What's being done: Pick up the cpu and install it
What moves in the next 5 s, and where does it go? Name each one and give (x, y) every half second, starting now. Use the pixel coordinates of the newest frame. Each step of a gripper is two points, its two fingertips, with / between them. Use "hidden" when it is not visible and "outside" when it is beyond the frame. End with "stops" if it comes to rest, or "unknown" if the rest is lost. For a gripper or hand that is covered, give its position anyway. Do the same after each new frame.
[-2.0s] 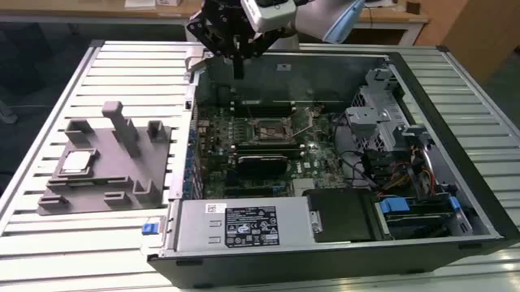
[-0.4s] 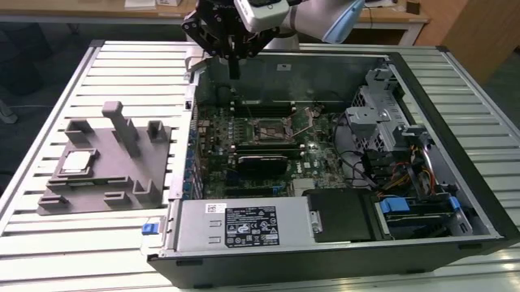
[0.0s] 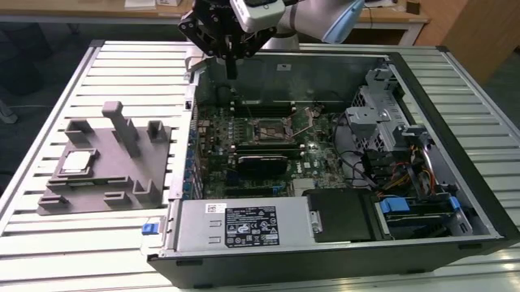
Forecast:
gripper: (233, 83)/(233, 83) (230, 83)/(230, 83) (228, 83)/(228, 83) (226, 84)/(226, 84) (224, 84)/(224, 84) (222, 84)/(222, 84) (220, 84)/(220, 84) (218, 84)/(218, 84) (216, 84)/(216, 84) (214, 84)/(214, 84) (212, 84)/(212, 84)

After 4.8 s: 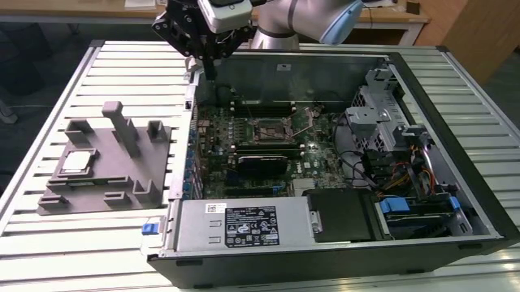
gripper: (213, 84)/(212, 84) (211, 84)/(210, 84) (208, 84)/(208, 84) (205, 84)/(205, 84) (203, 85)/(202, 85) (200, 85)/(200, 85) (197, 85)/(197, 85) (194, 85)/(194, 85) (191, 85)/(191, 85) stops

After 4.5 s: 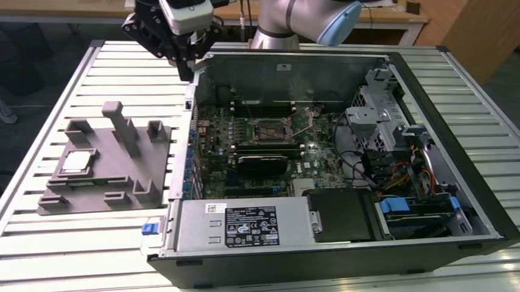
gripper: (189, 85)/(189, 85) (187, 85)/(187, 85) (185, 86)/(185, 86) (183, 86)/(183, 86) (181, 86)/(180, 86) (179, 86)/(178, 86) (176, 86)/(176, 86) (174, 86)/(174, 86) (172, 86)/(171, 86) (170, 86)/(169, 86) (167, 86)/(167, 86)

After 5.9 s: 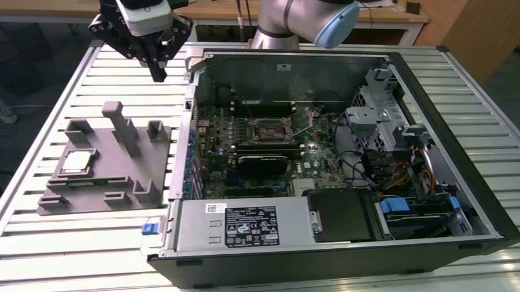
gripper: (163, 86)/(163, 86) (161, 87)/(161, 87) (159, 87)/(158, 87) (155, 87)/(155, 87) (152, 87)/(151, 87) (148, 87)/(148, 87) (145, 87)/(144, 87) (141, 88)/(140, 88) (135, 88)/(135, 88) (128, 88)/(128, 88) (120, 88)/(119, 88)

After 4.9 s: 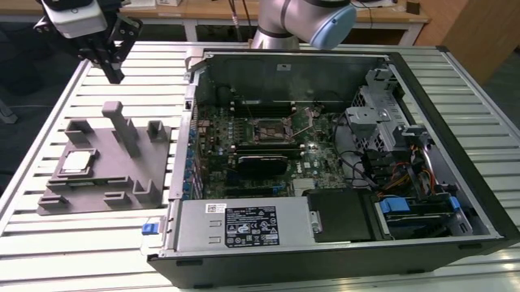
gripper: (122, 88)/(121, 88) (113, 88)/(112, 88) (104, 89)/(104, 89) (97, 89)/(96, 89) (90, 89)/(89, 89) (82, 90)/(82, 90) (74, 90)/(74, 90) (65, 90)/(64, 90) (55, 90)/(54, 90) (45, 91)/(44, 91) (36, 91)/(36, 91)

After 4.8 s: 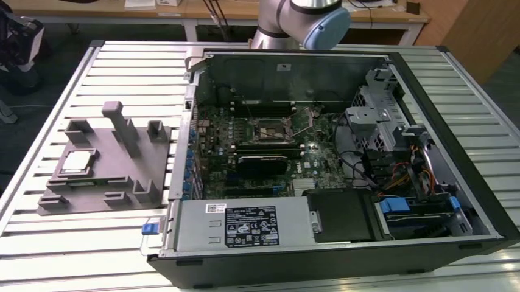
gripper: (39, 91)/(39, 91) (31, 91)/(31, 91) (25, 92)/(24, 92) (20, 92)/(19, 92) (17, 92)/(17, 92) (17, 94)/(17, 94) (18, 96)/(18, 96) (20, 99)/(20, 99) (32, 103)/(16, 104) (39, 106)/(12, 107) (45, 109)/(12, 110)

